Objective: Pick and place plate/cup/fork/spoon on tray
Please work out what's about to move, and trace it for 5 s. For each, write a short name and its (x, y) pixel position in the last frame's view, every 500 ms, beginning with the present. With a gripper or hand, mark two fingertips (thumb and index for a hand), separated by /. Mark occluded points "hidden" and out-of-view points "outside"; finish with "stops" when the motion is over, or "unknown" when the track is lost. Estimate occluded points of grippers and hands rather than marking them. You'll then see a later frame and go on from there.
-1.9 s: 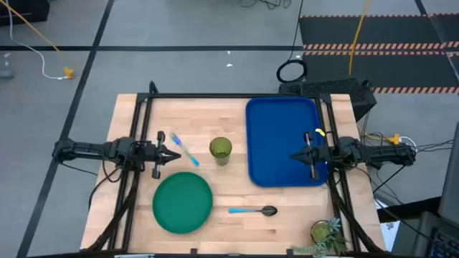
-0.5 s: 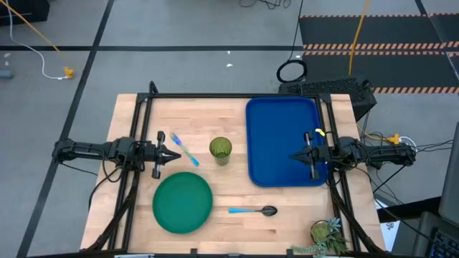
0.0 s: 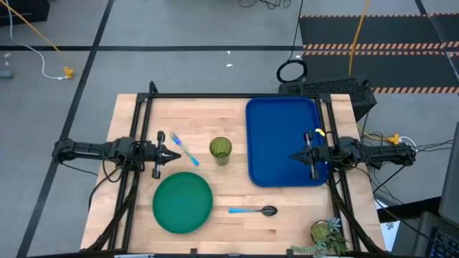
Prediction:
left gripper: (181, 156)/(181, 156) (181, 156)/(181, 156) (180, 154)/(180, 155) (172, 146)/(172, 147) (164, 138)/(164, 139) (175, 133)/(175, 134) (191, 129)/(191, 130) (213, 135)/(213, 136) (222, 145)/(222, 147) (222, 154)/(221, 159) (220, 155)/(218, 163)
right gripper: (289, 156)/(289, 157) (289, 156)/(289, 157) (289, 156)/(289, 157) (289, 156)/(289, 157) (289, 156)/(289, 157) (289, 156)/(289, 157) (288, 156)/(288, 157) (296, 149)/(296, 150) (289, 138)/(289, 140) (274, 142)/(274, 144) (271, 151)/(271, 152)

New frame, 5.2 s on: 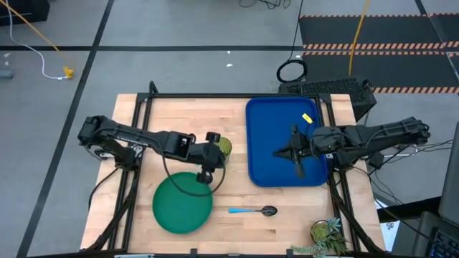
green translucent cup: (221, 150) (221, 150) (221, 150) (223, 144) (231, 131) (240, 114) (252, 92) (264, 87) (267, 83) (260, 89) (255, 97)
left gripper: (220, 153)/(217, 163) (217, 149)/(215, 160) (216, 151)/(214, 158) (218, 147)/(218, 151) (227, 135)/(226, 139) (236, 121)/(236, 125) (248, 101)/(248, 104) (259, 94)/(260, 98) (263, 89)/(265, 92) (257, 93)/(258, 96) (252, 98)/(254, 101)
right gripper: (273, 153)/(273, 154) (275, 166)/(275, 168) stops
human hand: outside outside outside outside outside outside outside outside (244, 257)/(251, 254) (240, 256)/(247, 251) (235, 255)/(243, 249)

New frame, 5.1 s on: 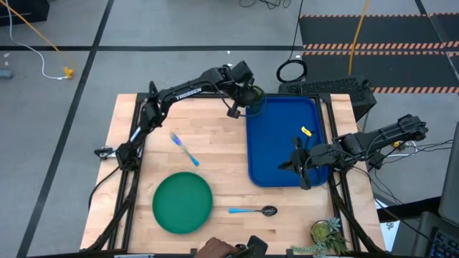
left gripper: (251, 100)/(253, 102) (252, 101)/(254, 104) (253, 102)/(255, 104) (252, 102)/(257, 106) (251, 101)/(259, 107) (251, 106)/(254, 115) (250, 113)/(248, 125) (227, 171)/(222, 183) (201, 209)/(198, 220) (185, 226)/(187, 236) (179, 233)/(181, 242)
right gripper: (278, 166)/(278, 168) (278, 166)/(278, 168) (278, 166)/(278, 168) (278, 166)/(278, 168) (278, 166)/(278, 168) (278, 166)/(278, 168) (278, 166)/(278, 168) (276, 167)/(276, 168) (274, 167)/(274, 168) (270, 170)/(270, 171) (266, 174)/(266, 176)

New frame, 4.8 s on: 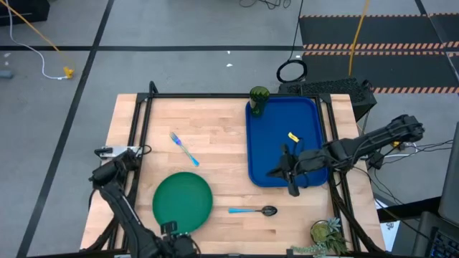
green round plate: (182, 203) (182, 203) (182, 203) (185, 200) (191, 196) (208, 185) (229, 164) (240, 148) (244, 144) (250, 141) (258, 139)
left gripper: (179, 234)/(181, 244) (179, 230)/(181, 239) (178, 227)/(180, 234) (181, 225)/(182, 230) (185, 222)/(186, 225) (198, 212)/(199, 215) (216, 189)/(216, 192) (229, 172)/(227, 175) (232, 166)/(230, 169) (232, 163)/(230, 169) (230, 160)/(229, 171)
right gripper: (266, 174)/(266, 176) (265, 175)/(265, 176) (266, 178)/(266, 179) (266, 179)/(266, 180) (266, 179)/(266, 181) (264, 181)/(264, 182) (270, 180)/(271, 184) (269, 167)/(272, 177) (266, 163)/(270, 171) (268, 162)/(271, 167) (272, 161)/(274, 164)

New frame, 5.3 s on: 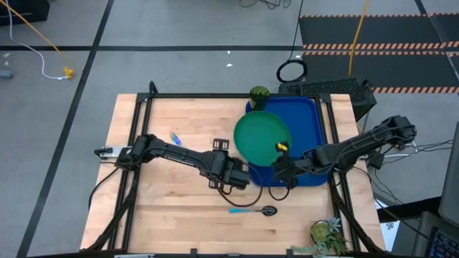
green round plate: (263, 138) (276, 140) (284, 136) (285, 131) stops
left gripper: (229, 159)/(228, 172) (226, 163)/(224, 176) (220, 166)/(220, 178) (219, 168)/(219, 180) (221, 168)/(221, 181) (220, 169)/(220, 182) (217, 173)/(217, 185) (211, 179)/(211, 191) (199, 167)/(196, 179) (186, 148)/(181, 159) (185, 146)/(180, 153)
right gripper: (275, 160)/(276, 163) (282, 161)/(283, 163) (285, 155)/(286, 158) (284, 149)/(285, 152) (282, 147)/(283, 149) (281, 147)/(282, 150) (278, 146)/(279, 153) (279, 149)/(280, 160) (280, 155)/(282, 166) (281, 159)/(283, 171) (281, 159)/(283, 171)

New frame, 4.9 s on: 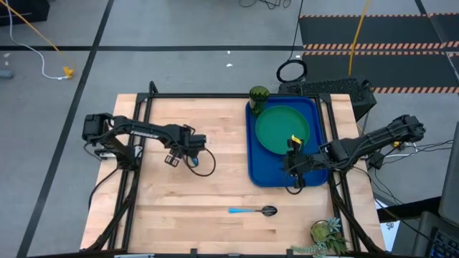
fork with blue handle: (184, 149) (184, 149) (190, 147) (199, 144) (219, 140) (237, 141) (260, 150) (274, 155) (274, 154) (275, 158) (275, 160)
left gripper: (186, 146)/(179, 154) (184, 147)/(181, 150) (189, 145)/(187, 147) (197, 142)/(197, 145) (217, 139)/(217, 142) (236, 140)/(236, 143) (257, 148)/(258, 151) (272, 154)/(272, 157) (273, 153)/(273, 156) (272, 157)/(272, 160) (271, 157)/(272, 163)
right gripper: (281, 159)/(283, 171) (281, 159)/(283, 171) (281, 159)/(283, 171) (281, 159)/(283, 170) (283, 157)/(283, 169) (285, 159)/(284, 170) (286, 162)/(285, 171) (291, 160)/(287, 169) stops

